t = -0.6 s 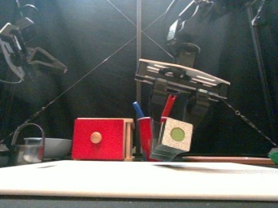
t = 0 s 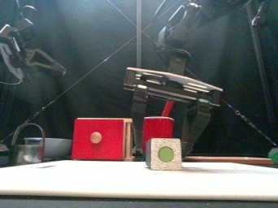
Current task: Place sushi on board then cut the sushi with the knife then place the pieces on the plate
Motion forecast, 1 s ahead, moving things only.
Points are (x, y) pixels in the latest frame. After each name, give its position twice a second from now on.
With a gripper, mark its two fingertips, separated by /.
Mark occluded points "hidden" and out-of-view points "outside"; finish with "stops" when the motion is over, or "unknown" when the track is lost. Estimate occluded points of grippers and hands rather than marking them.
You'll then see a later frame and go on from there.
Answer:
robot's left gripper: (64, 68)/(64, 68) (66, 61)/(66, 61) (71, 66)/(71, 66)
robot's right gripper: (141, 137)/(180, 147) (209, 105)/(222, 111) (190, 86)/(187, 87)

